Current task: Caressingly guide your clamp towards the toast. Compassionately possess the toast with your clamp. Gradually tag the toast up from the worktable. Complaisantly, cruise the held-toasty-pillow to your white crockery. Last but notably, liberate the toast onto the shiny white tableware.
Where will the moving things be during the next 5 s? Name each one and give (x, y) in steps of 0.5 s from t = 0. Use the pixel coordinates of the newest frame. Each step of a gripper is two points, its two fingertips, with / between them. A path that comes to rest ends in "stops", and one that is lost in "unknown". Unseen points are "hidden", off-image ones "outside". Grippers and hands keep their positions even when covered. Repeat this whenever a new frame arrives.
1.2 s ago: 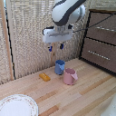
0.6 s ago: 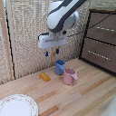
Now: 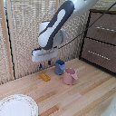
orange toy toast: (45, 77) (45, 77) (45, 77) (45, 76) (45, 71) (43, 65) (36, 66) (25, 79) (19, 99) (18, 109) (19, 110)
gripper: (50, 65)/(41, 67) (48, 71)/(40, 73) (49, 76)/(40, 79) (49, 78)/(43, 80) (49, 71)/(43, 73) (46, 64)/(40, 66) (39, 64)/(32, 66) (29, 76)/(21, 79) (21, 102)/(10, 108) (20, 109)/(10, 114) (22, 112)/outside

